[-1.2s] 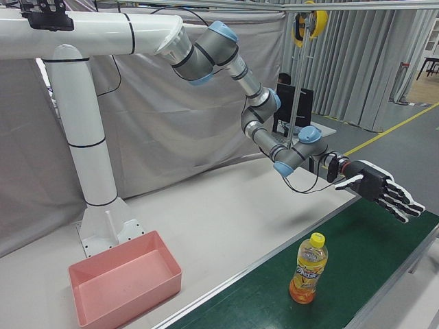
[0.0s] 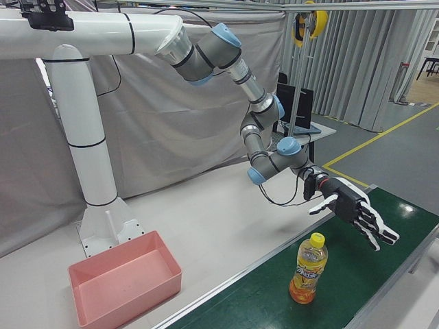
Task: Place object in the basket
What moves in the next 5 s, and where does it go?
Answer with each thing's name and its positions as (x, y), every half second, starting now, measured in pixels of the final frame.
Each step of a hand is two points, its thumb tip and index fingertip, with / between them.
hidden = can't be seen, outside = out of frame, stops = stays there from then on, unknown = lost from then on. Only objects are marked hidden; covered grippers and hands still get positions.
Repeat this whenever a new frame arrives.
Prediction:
orange drink bottle with yellow cap: (309, 270) (309, 270) (309, 270) (307, 271) (304, 270) (293, 266) (243, 255) (193, 243) (152, 240) (136, 244) (138, 252)
robot hand: (309, 212)/(379, 249) (294, 225)/(370, 271) (279, 237)/(361, 293) (271, 243)/(335, 289) (272, 252)/(310, 276) (274, 265)/(290, 267) (225, 250)/(235, 260) (176, 236)/(180, 253) (141, 226)/(136, 248) (124, 218)/(116, 253) (121, 213)/(114, 268)

